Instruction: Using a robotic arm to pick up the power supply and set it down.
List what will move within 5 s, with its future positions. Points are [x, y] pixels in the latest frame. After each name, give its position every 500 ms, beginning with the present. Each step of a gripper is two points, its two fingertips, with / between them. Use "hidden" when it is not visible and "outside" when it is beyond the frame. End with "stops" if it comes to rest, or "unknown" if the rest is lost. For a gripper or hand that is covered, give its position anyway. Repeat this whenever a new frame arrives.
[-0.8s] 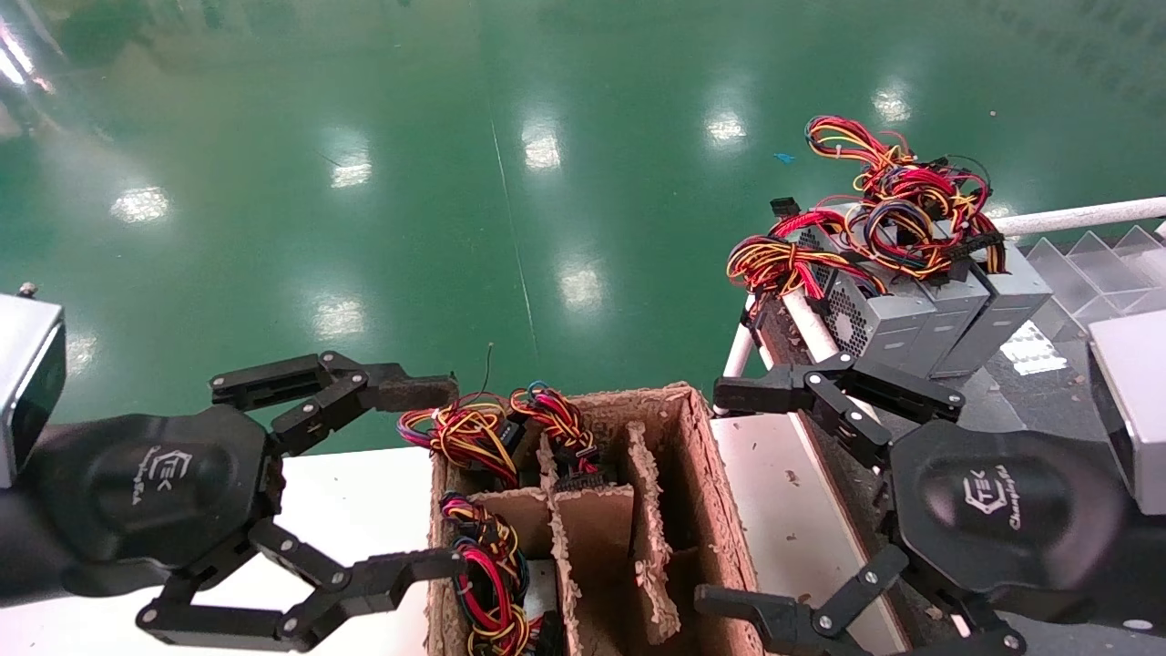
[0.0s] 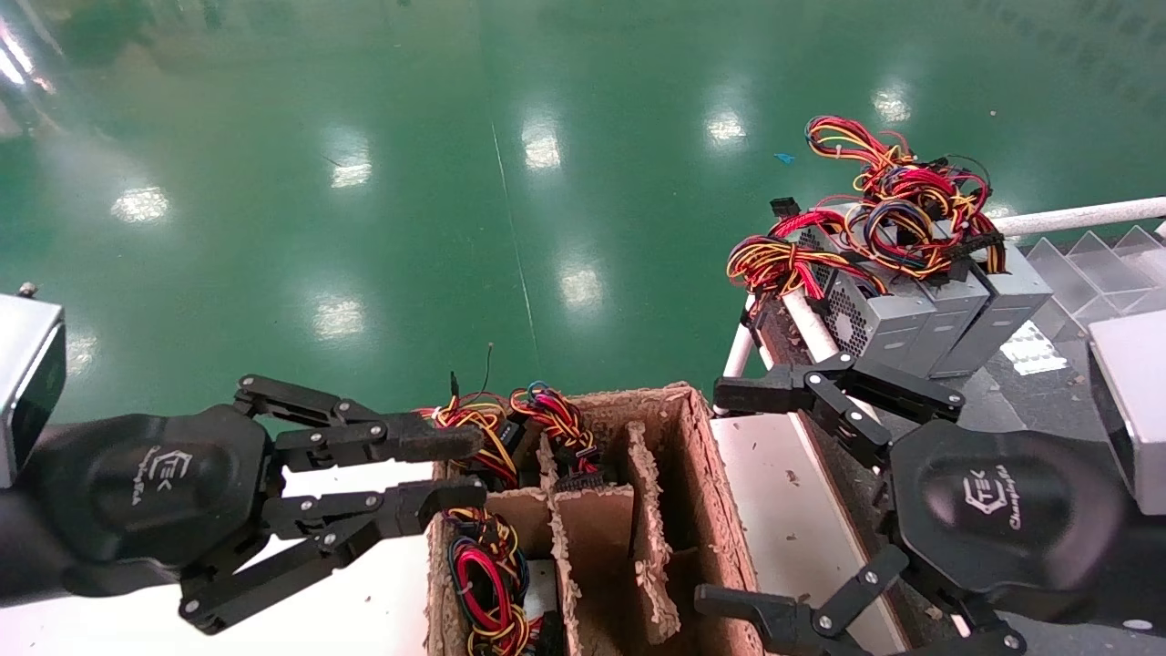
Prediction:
gray power supply with bundled cables: [508, 625] [508, 625] [508, 625] [508, 625] [508, 625] [508, 626] [508, 628] [508, 630] [509, 626] [537, 553] [653, 410]
robot's left gripper: [459, 436]/[458, 375] [462, 412]/[462, 397] [462, 416]/[461, 392] [454, 450]/[454, 364] [434, 491]/[436, 334] [422, 507]/[427, 324] stops
robot's right gripper: [708, 603]/[714, 442] [708, 603]/[714, 442] [691, 587]/[703, 445] [611, 628]/[631, 511] outside/[539, 603] outside/[513, 625] outside/[498, 606] [463, 650]/[475, 618] [468, 611]/[471, 603] [500, 476]/[502, 470] [671, 249]/[674, 243]

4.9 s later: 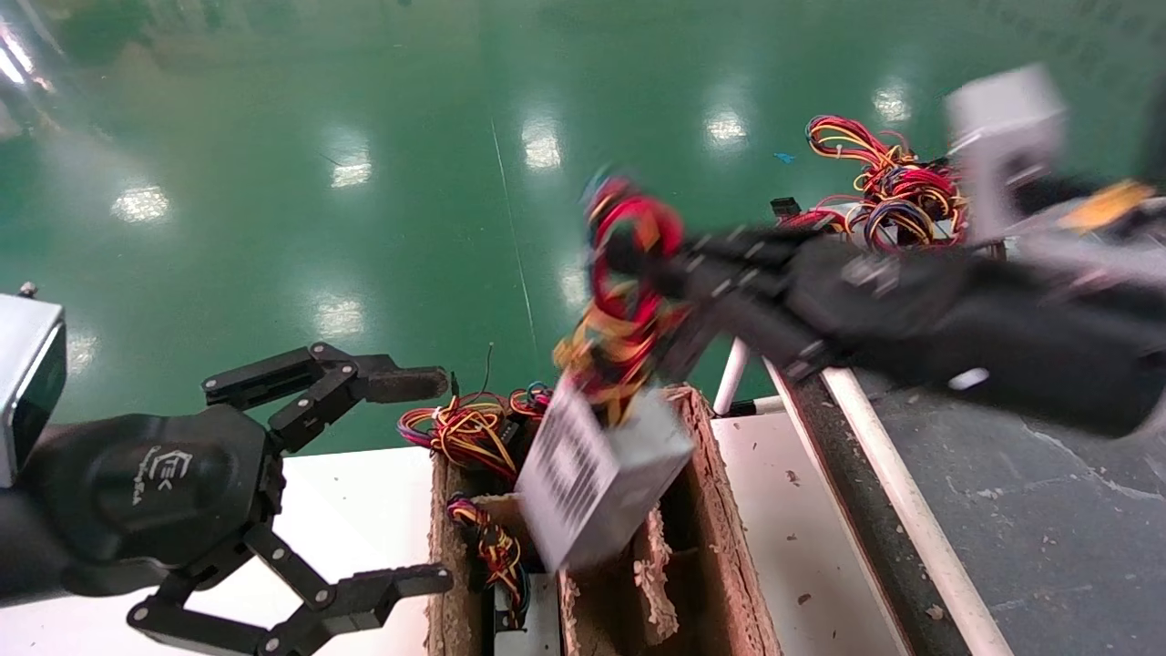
gray power supply with bundled cables: [607, 419] [838, 374] [1014, 341] [967, 363] [948, 360] [928, 358] [919, 357] stops
robot's right gripper: [620, 295]/[623, 289] [909, 153]/[912, 148] [1061, 240]/[1065, 236] [997, 264]/[1000, 260] [931, 250]/[935, 247] [926, 264]/[933, 257] [947, 238]/[969, 217] [919, 243]/[960, 198] [856, 302]/[894, 233] [790, 391]/[817, 297] unknown

